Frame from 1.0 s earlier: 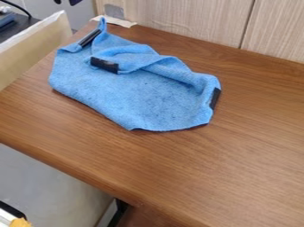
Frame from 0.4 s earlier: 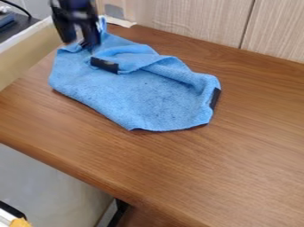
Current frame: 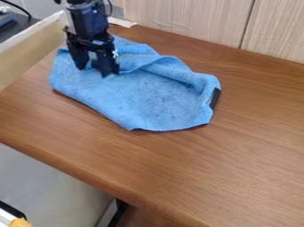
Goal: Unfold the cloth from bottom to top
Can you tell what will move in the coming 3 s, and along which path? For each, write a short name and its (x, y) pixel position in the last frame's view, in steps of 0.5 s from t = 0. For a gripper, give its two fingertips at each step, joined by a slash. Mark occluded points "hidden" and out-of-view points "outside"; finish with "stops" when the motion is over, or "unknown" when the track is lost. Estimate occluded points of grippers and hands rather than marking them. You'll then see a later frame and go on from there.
black robot gripper: (81, 70)/(105, 78) (89, 68)/(102, 73) (92, 56)/(98, 59) (105, 42)/(111, 45) (127, 35)/(133, 37) (136, 42)/(141, 45) (136, 44)/(148, 52)

